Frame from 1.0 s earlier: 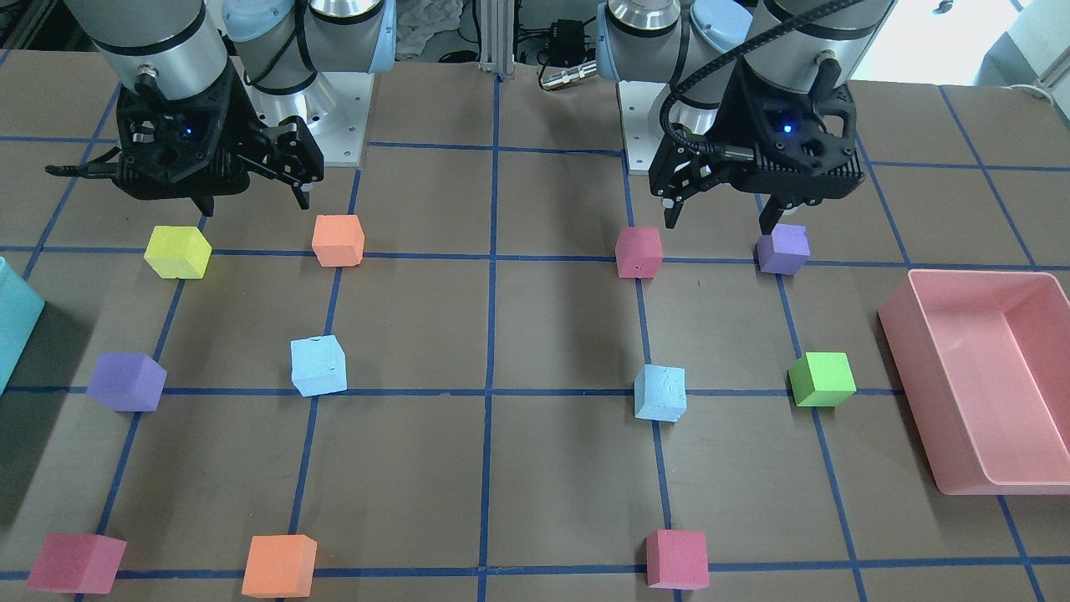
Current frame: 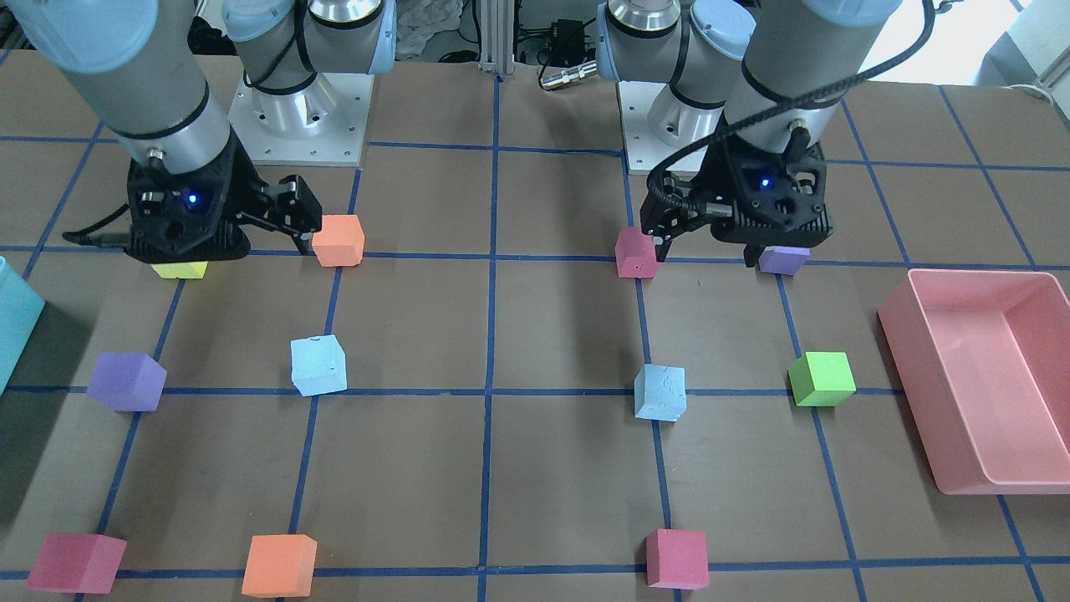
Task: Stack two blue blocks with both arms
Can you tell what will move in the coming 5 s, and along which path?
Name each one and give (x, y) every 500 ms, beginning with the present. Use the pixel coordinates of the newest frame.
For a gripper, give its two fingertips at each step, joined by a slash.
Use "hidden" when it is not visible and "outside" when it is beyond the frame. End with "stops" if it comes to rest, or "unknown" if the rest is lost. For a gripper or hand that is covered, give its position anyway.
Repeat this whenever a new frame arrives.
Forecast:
light blue block: (318, 365) (324, 366) (331, 368) (346, 371) (414, 380) (482, 388) (492, 388) stops
light blue block: (660, 393) (660, 394) (659, 394) (659, 395) (658, 394) (657, 393) (653, 395) (638, 397) (562, 388) (512, 380) (498, 375)
robot's left gripper: (743, 263)/(663, 258) (709, 334)/(639, 330) (691, 373)/(627, 368) (688, 379)/(627, 375) (684, 383)/(624, 379) (682, 391)/(627, 386) (673, 393)/(638, 390) (663, 393)/(628, 390) (575, 382)/(541, 382) (517, 367)/(483, 367) (509, 369)/(477, 370)
robot's right gripper: (305, 247)/(222, 253) (331, 353)/(263, 361) (343, 365)/(291, 372) (364, 365)/(327, 370) (477, 378)/(442, 379) (512, 385)/(475, 385) (518, 387)/(455, 387) (478, 334)/(397, 335) (354, 220)/(261, 229) (329, 220)/(244, 226) (321, 221)/(234, 225)

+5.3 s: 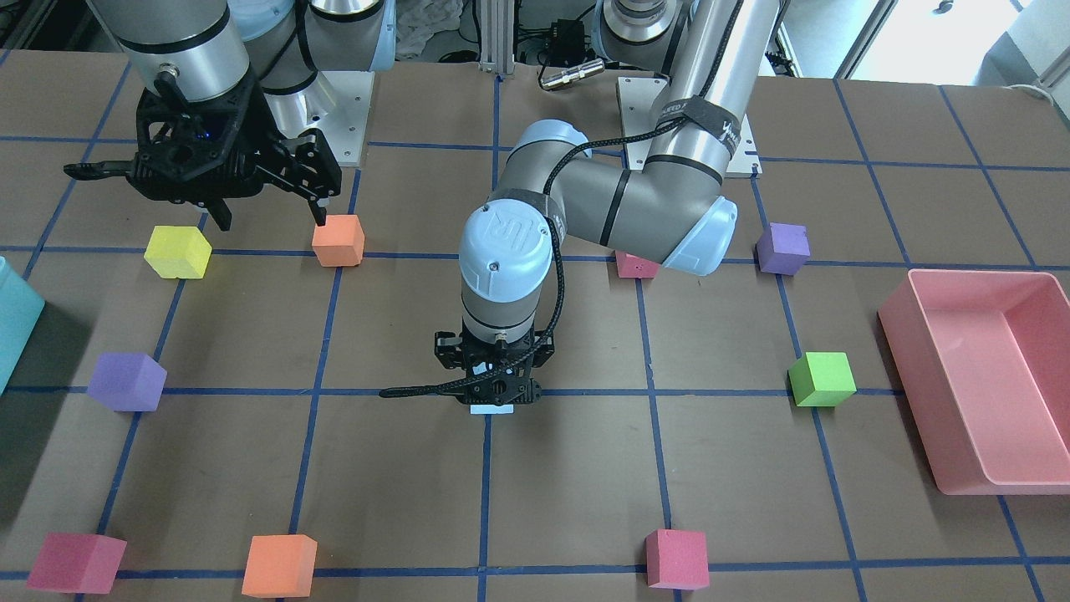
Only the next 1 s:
robot's left gripper: (510, 372)/(475, 373) (540, 360)/(470, 360) (699, 318)/(621, 310)

